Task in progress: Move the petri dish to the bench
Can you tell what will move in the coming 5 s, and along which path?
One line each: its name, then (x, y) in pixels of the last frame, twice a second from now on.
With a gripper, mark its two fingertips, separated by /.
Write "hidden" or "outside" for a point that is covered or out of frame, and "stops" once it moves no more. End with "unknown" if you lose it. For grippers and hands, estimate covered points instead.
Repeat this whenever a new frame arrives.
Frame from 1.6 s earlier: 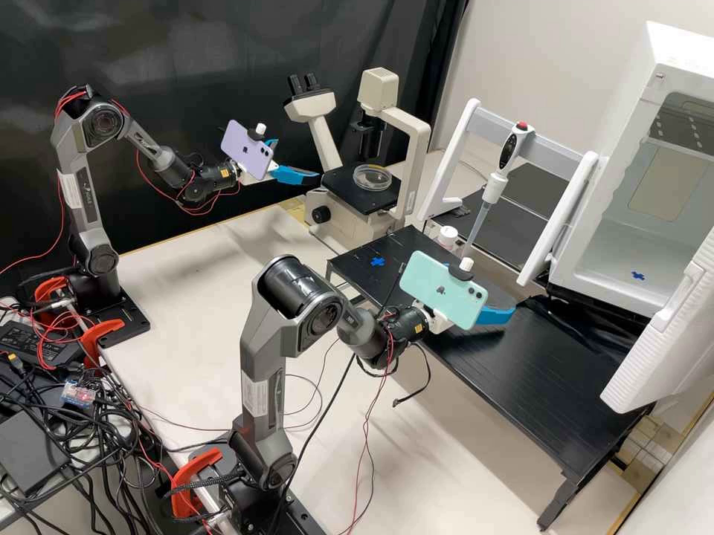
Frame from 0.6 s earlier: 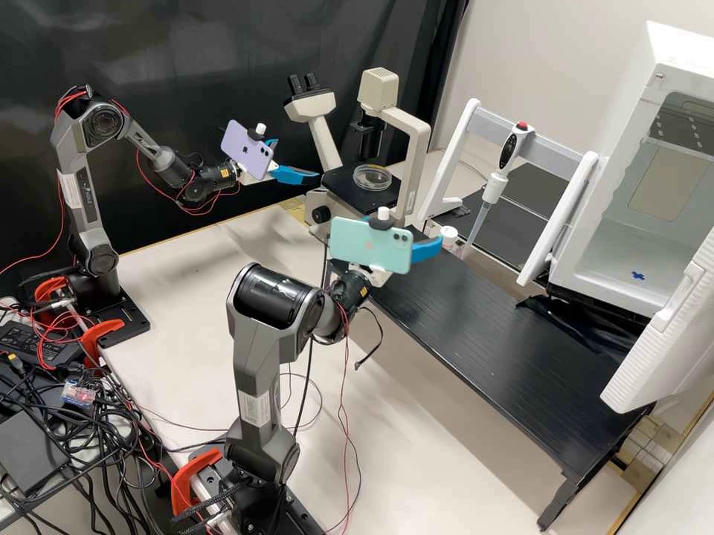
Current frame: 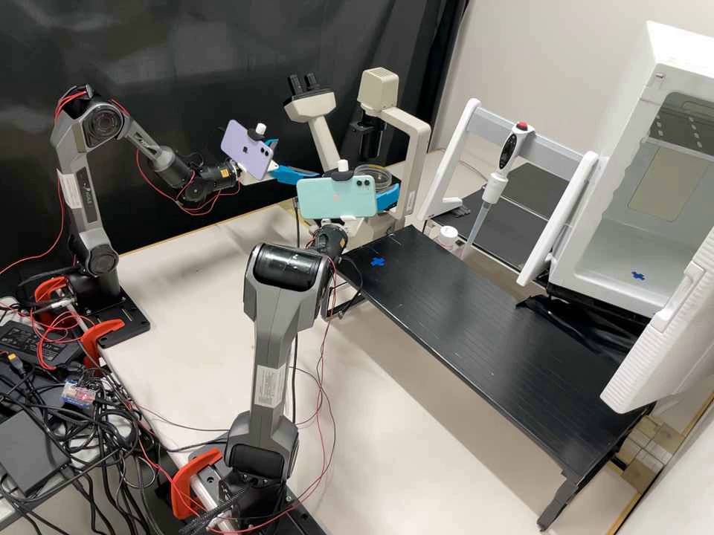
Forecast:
robot's right gripper: (400, 188)/(330, 184) (395, 165)/(327, 168) (405, 164)/(340, 162) (405, 174)/(341, 164) (406, 189)/(345, 173) (401, 194)/(341, 181) (401, 190)/(341, 180) (388, 191)/(361, 184) (388, 191)/(360, 185) (389, 192)/(361, 187) (378, 194)/(349, 189)

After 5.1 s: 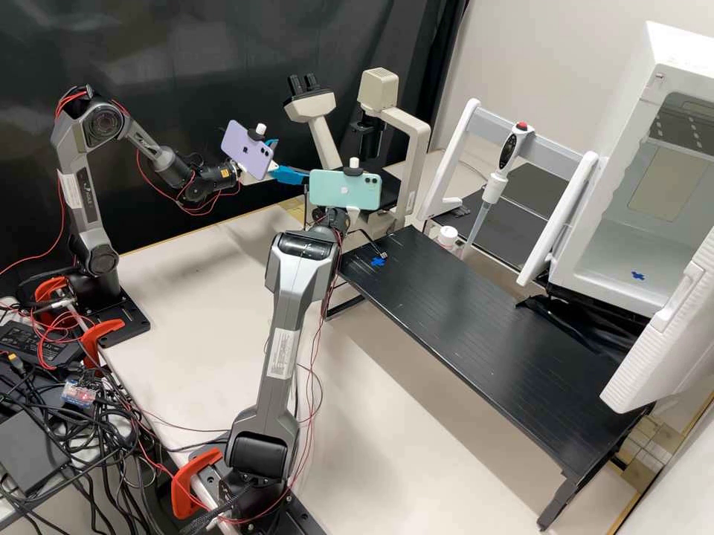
robot's right gripper: (372, 194)/(342, 190) (363, 186)/(332, 183) (387, 179)/(355, 175) (396, 219)/(363, 214) (399, 247)/(366, 242) (412, 258)/(340, 247) (413, 258)/(342, 249) (425, 225)/(345, 214) (479, 235)/(393, 185) (494, 258)/(415, 203) (507, 273)/(433, 213)

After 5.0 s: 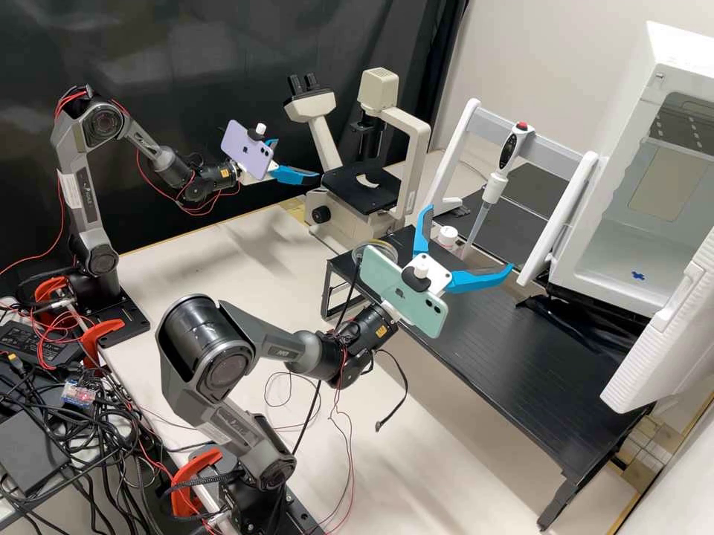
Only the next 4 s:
robot's right gripper: (507, 273)/(433, 213) (507, 269)/(433, 213) (509, 279)/(438, 221) (509, 282)/(439, 225) (506, 286)/(436, 229) (501, 281)/(431, 227) (499, 279)/(428, 226) stops

